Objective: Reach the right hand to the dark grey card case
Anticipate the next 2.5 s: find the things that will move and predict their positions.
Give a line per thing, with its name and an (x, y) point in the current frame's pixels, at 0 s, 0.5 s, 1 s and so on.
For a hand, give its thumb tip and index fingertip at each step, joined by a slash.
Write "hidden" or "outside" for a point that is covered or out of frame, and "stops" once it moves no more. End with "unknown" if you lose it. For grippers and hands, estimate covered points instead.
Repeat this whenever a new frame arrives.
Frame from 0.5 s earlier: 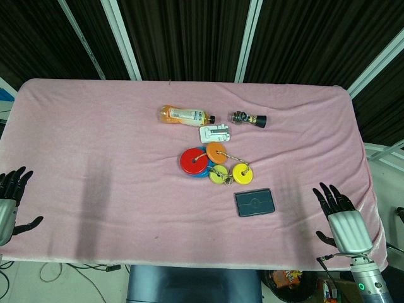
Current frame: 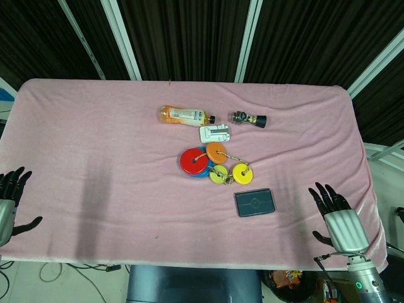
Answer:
right robot hand: (313, 232)/(309, 188) (285, 227)/(275, 184) (257, 222)/(244, 182) (253, 218)/(242, 181) (253, 218)/(243, 186) (251, 218)/(244, 191)

